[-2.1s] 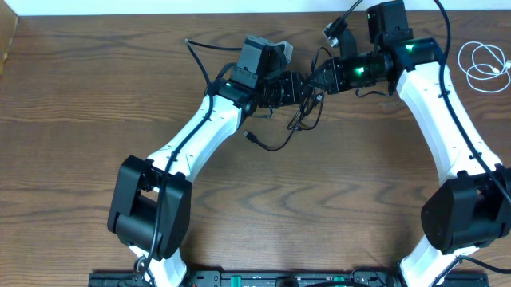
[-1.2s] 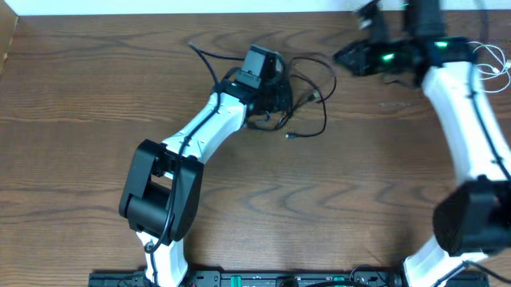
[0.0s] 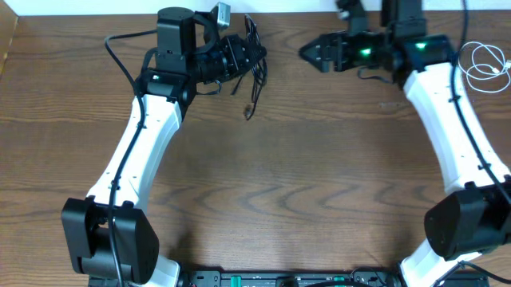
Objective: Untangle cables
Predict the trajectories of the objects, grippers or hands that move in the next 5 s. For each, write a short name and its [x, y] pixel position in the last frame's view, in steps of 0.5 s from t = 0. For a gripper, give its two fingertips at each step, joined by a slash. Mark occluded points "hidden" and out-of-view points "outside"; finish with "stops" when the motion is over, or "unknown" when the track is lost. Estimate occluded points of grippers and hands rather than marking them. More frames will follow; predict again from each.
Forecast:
long black cable: [255, 70] [263, 80] [260, 80] [271, 71] [307, 67] [318, 79] [302, 97] [287, 103] [290, 105] [294, 110] [298, 116]
short black cable: [253, 64] [260, 72] [258, 67] [265, 69] [282, 70] [281, 69] [263, 68] [262, 70] [267, 74] [288, 80] [318, 88]
robot's left gripper: [263, 51]/[264, 51] [260, 50]/[261, 49] [260, 45]/[261, 44] [261, 45]/[262, 44] [265, 60]/[266, 59] [266, 59]/[266, 59] [262, 58]/[263, 58] [263, 59]/[264, 59] [274, 63]/[275, 63] [264, 64]/[268, 62] [224, 89]/[236, 84]
robot's right gripper: [296, 53]/[317, 47] [265, 65]/[281, 58] [255, 61]/[263, 57] [273, 44]/[273, 44] [382, 43]/[382, 43] [426, 72]/[426, 72] [385, 63]/[401, 66] [309, 59]/[323, 49] [264, 55]/[278, 42] [297, 58]/[297, 58] [337, 78]/[337, 78]

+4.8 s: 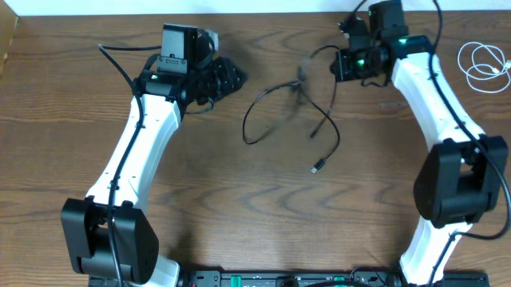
long black cable: [298, 116] [299, 116] [299, 117] [300, 118] [303, 118] [305, 118] [307, 118] [302, 115] [293, 110] [289, 110] [285, 109]
short black cable: [315, 86] [321, 92] [322, 93] [323, 95] [325, 97] [324, 96] [322, 96] [301, 86] [271, 79] [256, 75] [246, 68]
robot's left gripper: [234, 82]/[245, 77] [233, 85]/[247, 79] [288, 85]/[301, 84] [303, 92]/[313, 92] [316, 101]/[323, 100] [307, 100]/[323, 97] [315, 101]/[328, 97] [296, 97]/[297, 96] [269, 54]/[271, 53] [259, 55]/[260, 55] [248, 39]/[249, 38]
robot's right gripper: [332, 70]/[332, 70] [334, 76]/[334, 76] [334, 72]/[334, 72] [334, 72]/[334, 72] [334, 73]/[334, 73] [334, 73]/[334, 73] [334, 73]/[334, 73] [338, 70]/[339, 70] [305, 61]/[334, 54] [282, 48]/[302, 47] [271, 52]/[293, 51]

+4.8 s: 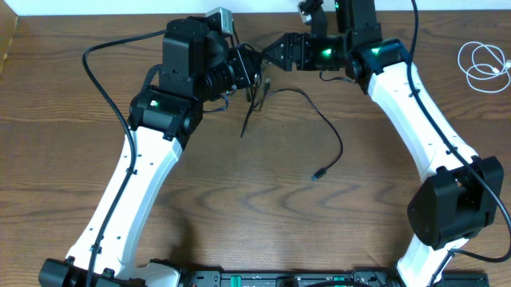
long black cable: [287, 111] [282, 106] [277, 101] [271, 97] [270, 96] [270, 97] [273, 103] [345, 108] [416, 119] [450, 145] [475, 152]
short black cable: [252, 72] [239, 62] [226, 51] [206, 49] [200, 53] [196, 57] [195, 60] [177, 83] [169, 94] [181, 96] [208, 93]
robot's left gripper: [258, 55]/[260, 55] [218, 21]/[218, 19] [210, 13]/[209, 11] [189, 9]/[188, 8] [183, 11]/[182, 9] [183, 13]/[182, 11] [180, 17]/[179, 16] [152, 47]/[152, 45] [162, 65]/[163, 64] [177, 71]/[179, 70] [217, 73]/[218, 72]
robot's right gripper: [266, 53]/[285, 55] [281, 56]/[301, 46] [241, 77]/[256, 58] [249, 64]/[279, 51] [213, 80]/[231, 60] [192, 68]/[208, 48] [218, 73]/[218, 73] [339, 54]/[339, 54] [431, 44]/[431, 44] outside outside

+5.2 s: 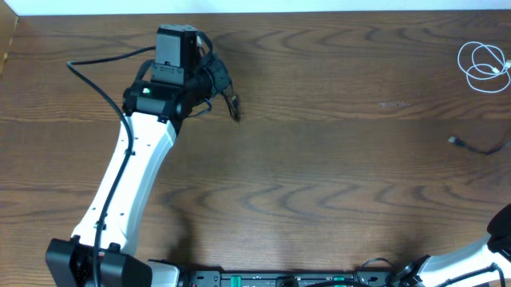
long black cable: [487, 149] [499, 138] [499, 149] [500, 136] hidden [500, 136] stops
short black cable: [223, 89] [224, 92] [225, 92] [242, 91] [278, 88] [283, 82] [276, 83] [272, 81] [269, 74] [271, 64] [270, 64]
robot's left gripper: [224, 71]/[225, 71] [228, 70]/[229, 69] [228, 70]/[229, 70] [231, 72]/[233, 71] [280, 77]/[281, 77] [291, 73]/[292, 73] [281, 71]/[282, 71] [279, 70]/[280, 70] [280, 63]/[281, 63] [276, 50]/[277, 50] [270, 42]/[271, 42]
robot's right gripper: outside outside outside outside [411, 44]/[424, 49] [318, 61]/[332, 58] [293, 68]/[309, 60] [275, 69]/[291, 60] [285, 63]/[299, 61] [297, 71]/[310, 70] [302, 81]/[313, 80]

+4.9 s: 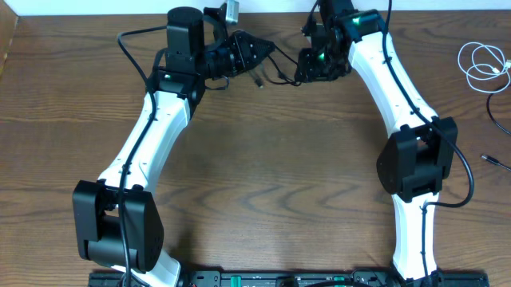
short black cable: [270, 65] [273, 62] [284, 56] [303, 54] [337, 60] [424, 68] [495, 108] [505, 128] [496, 93] [495, 95] hidden
robot's left gripper: [271, 45]/[272, 44] [261, 32]/[262, 31] [253, 31]/[254, 30] [250, 33]/[251, 32] [235, 45]/[242, 39] [232, 51]/[242, 44] [232, 53]/[241, 46] [232, 53]/[242, 46] [236, 55]/[247, 48] [212, 80]/[232, 68] [193, 94]/[225, 76]
robot's right gripper: [299, 78]/[310, 78] [317, 86]/[328, 86] [345, 85]/[352, 85] [382, 84]/[382, 84] [387, 71]/[387, 71] outside outside outside outside [469, 19]/[504, 36] [393, 49]/[442, 48]

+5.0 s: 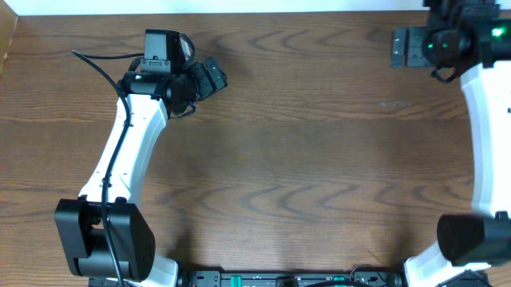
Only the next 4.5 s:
robot's left gripper: [193, 94]/[225, 76] [193, 94]/[224, 76] [193, 94]/[224, 76] [193, 94]/[224, 76] [193, 94]/[224, 76] [193, 94]/[224, 76] [193, 94]/[224, 76] [193, 94]/[224, 76] [181, 93]/[216, 78] [141, 99]/[185, 95]
robot's right gripper: [393, 49]/[442, 48] [384, 49]/[442, 41] [371, 55]/[425, 46] [410, 73]/[465, 73] [405, 137]/[456, 138] [388, 157]/[434, 156] [385, 160]/[429, 158] stops

